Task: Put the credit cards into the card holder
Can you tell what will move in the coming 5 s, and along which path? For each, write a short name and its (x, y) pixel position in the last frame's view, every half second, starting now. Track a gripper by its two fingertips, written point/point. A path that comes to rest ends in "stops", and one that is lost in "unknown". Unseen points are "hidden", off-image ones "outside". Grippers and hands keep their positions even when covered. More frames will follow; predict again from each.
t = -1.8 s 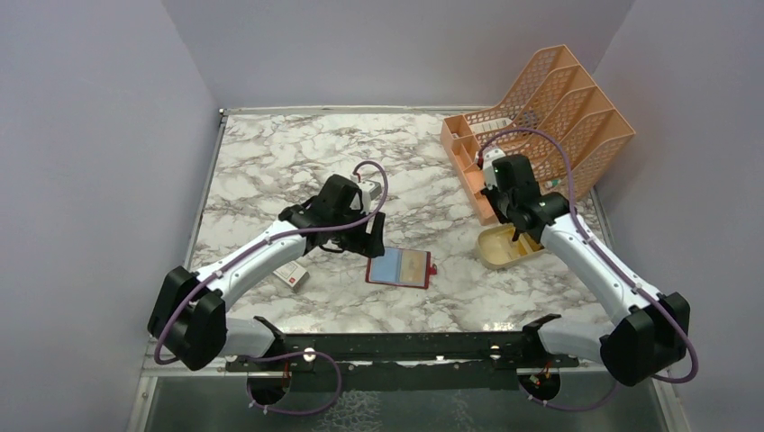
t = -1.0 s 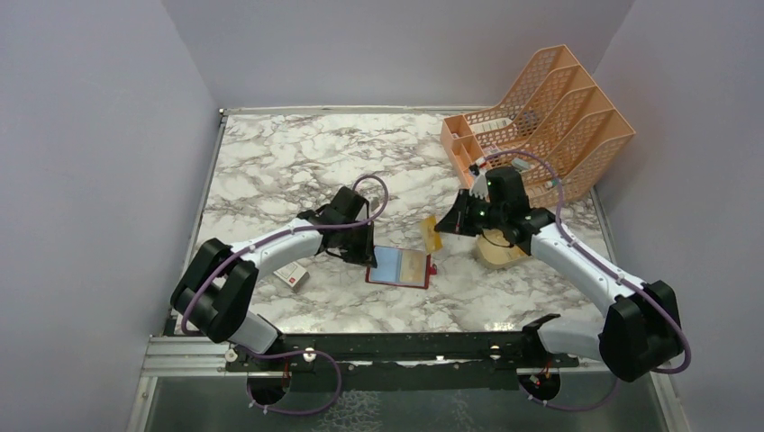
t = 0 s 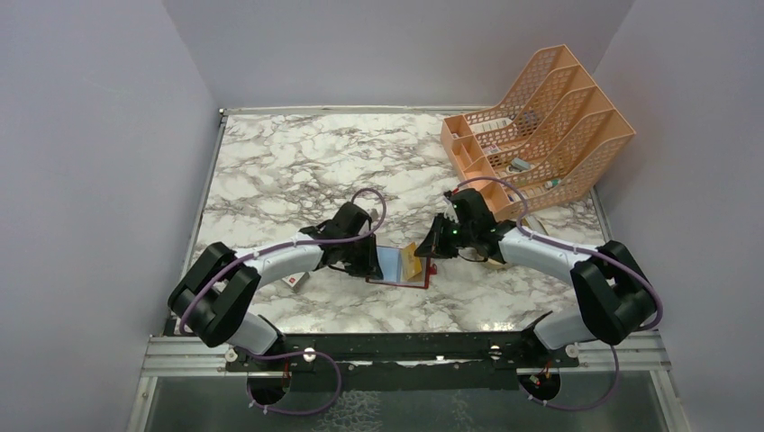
robot's left gripper: (381, 277)/(382, 276) (368, 269)/(369, 269) (366, 273)/(368, 273) (367, 273)/(368, 273) (367, 273)/(368, 273) (367, 273)/(369, 273) (369, 274)/(371, 274) (371, 275)/(373, 274) (372, 274)/(374, 273) stops
robot's right gripper: (416, 253)/(416, 254) (414, 254)/(415, 255) (411, 255)/(412, 256) (409, 257)/(410, 257) (408, 259)/(409, 259) (407, 259)/(408, 260) (405, 255)/(406, 255) (406, 254)/(413, 257) (404, 253)/(411, 254) (399, 257)/(404, 257) (394, 259)/(401, 259)

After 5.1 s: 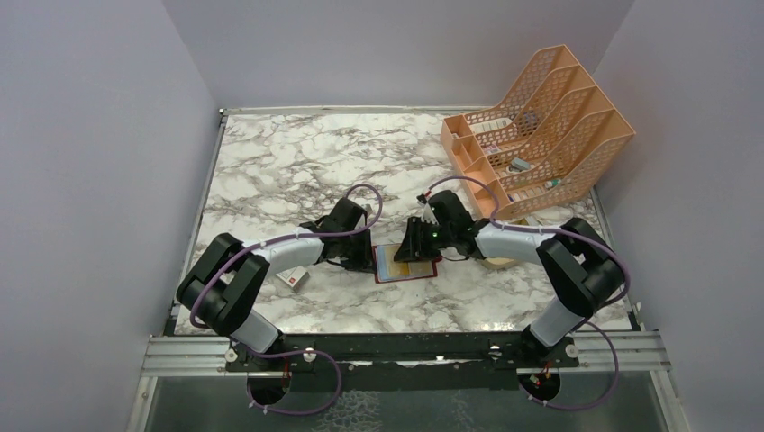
robot's left gripper: (375, 270)/(377, 270) (375, 270)/(377, 270) (375, 270)/(377, 270) (375, 269)/(377, 269) (369, 256)/(384, 255) (355, 237)/(385, 242) (350, 236)/(380, 245) stops
robot's right gripper: (395, 258)/(403, 259) (398, 256)/(410, 259) (392, 258)/(403, 260) (392, 259)/(402, 260) (406, 237)/(421, 236) (461, 207)/(480, 202) (506, 217)/(524, 207) (519, 226)/(534, 215) (527, 227)/(538, 218) stops

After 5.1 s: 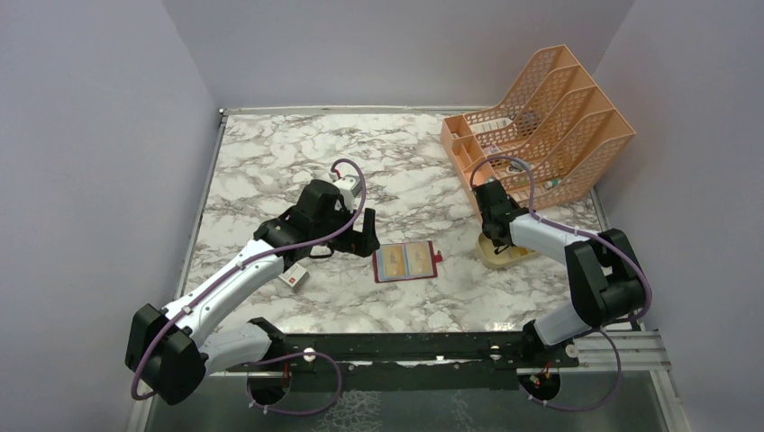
yellow credit card: (516, 245) (514, 244) (513, 243) hidden (476, 185) (417, 217) (410, 224) (403, 230) (395, 242) (394, 254) (394, 262)
robot's left gripper: (348, 236)/(378, 245) (348, 235)/(378, 244) (348, 235)/(378, 244) (347, 236)/(377, 244) (360, 240)/(384, 243) (379, 231)/(395, 229) (392, 222)/(399, 217) (399, 223)/(399, 223) (392, 233)/(392, 233) (393, 247)/(393, 247) (394, 258)/(394, 258)
robot's right gripper: (530, 225)/(534, 222) (531, 224)/(534, 221) (530, 222)/(532, 221) (520, 208)/(521, 207) (478, 177)/(479, 177) (426, 207)/(426, 207) (422, 213)/(422, 213) (411, 219)/(411, 220) (413, 220)/(419, 223) (418, 235)/(430, 236) (424, 246)/(434, 245)

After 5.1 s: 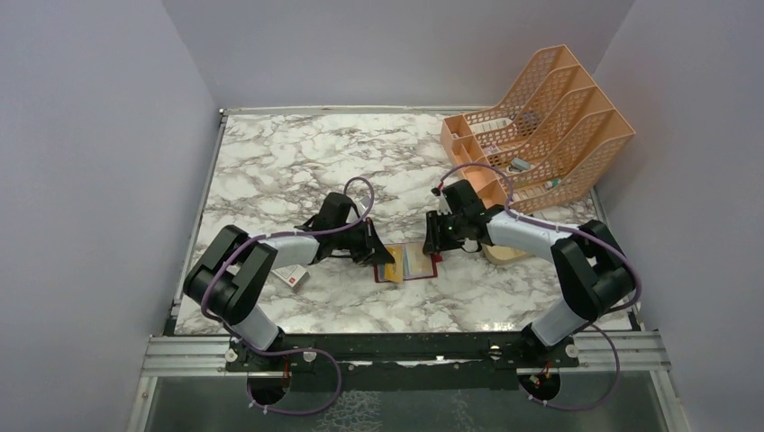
robot's left gripper: (394, 259)/(394, 259) (396, 257)/(396, 257) (397, 257)/(397, 257) (400, 258)/(400, 258) (400, 256)/(400, 256) (400, 255)/(400, 255) (402, 257)/(402, 257) (402, 256)/(402, 256) (403, 254)/(403, 254) stops

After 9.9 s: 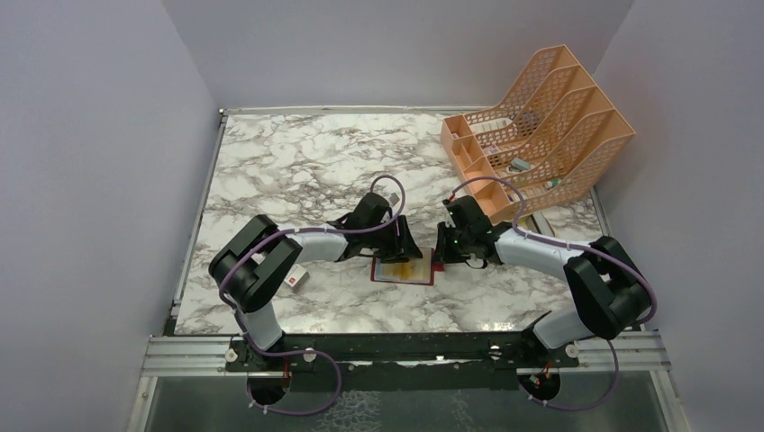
robot's left gripper: (409, 258)/(421, 255) (406, 256)/(420, 253) (401, 258)/(415, 255) (402, 257)/(416, 255) (404, 257)/(418, 255) (408, 260)/(422, 257) (409, 260)/(422, 257) (410, 260)/(424, 257) (408, 260)/(423, 257) (382, 247)/(402, 246) (379, 256)/(398, 254)

